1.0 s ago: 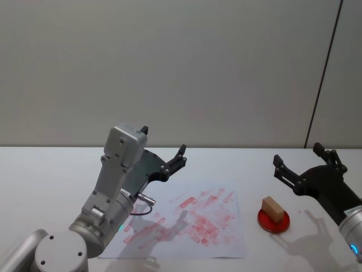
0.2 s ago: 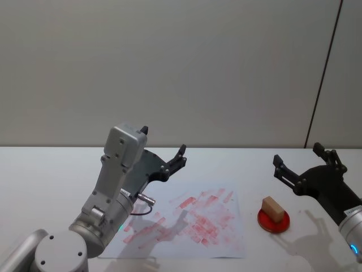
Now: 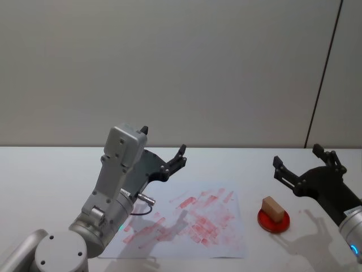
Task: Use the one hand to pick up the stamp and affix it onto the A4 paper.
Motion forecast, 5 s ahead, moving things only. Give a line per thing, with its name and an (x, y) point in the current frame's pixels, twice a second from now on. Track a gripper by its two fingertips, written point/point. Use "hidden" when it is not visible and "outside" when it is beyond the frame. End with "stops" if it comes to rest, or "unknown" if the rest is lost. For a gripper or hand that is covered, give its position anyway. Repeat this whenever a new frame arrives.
wooden stamp: (273, 211) (273, 211) (273, 211) (273, 211) (274, 210) (273, 207) (263, 205) (248, 204) (233, 203) (229, 206) (229, 210)
robot's right gripper: (277, 161)/(314, 149) (276, 179)/(310, 166) (267, 201)/(299, 186) (263, 213)/(294, 198) (263, 213)/(284, 203) (268, 206)/(276, 203) (260, 195)/(267, 192) (235, 193)/(241, 189) (226, 199)/(233, 195) (225, 204)/(231, 200) (225, 208)/(231, 204)

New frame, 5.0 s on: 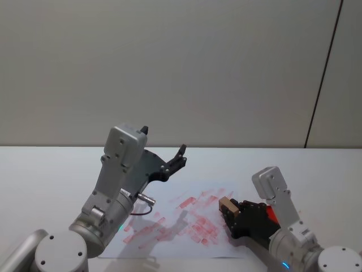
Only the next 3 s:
wooden stamp: (229, 210) (231, 207) (243, 199) (262, 189) (267, 197) (273, 205) (277, 212)
robot's right gripper: (225, 208)/(231, 204) (227, 209)/(233, 205) (236, 189)/(243, 185) (259, 187)/(265, 184) (271, 201)/(277, 197) (272, 212)/(279, 208) (265, 208)/(287, 197)

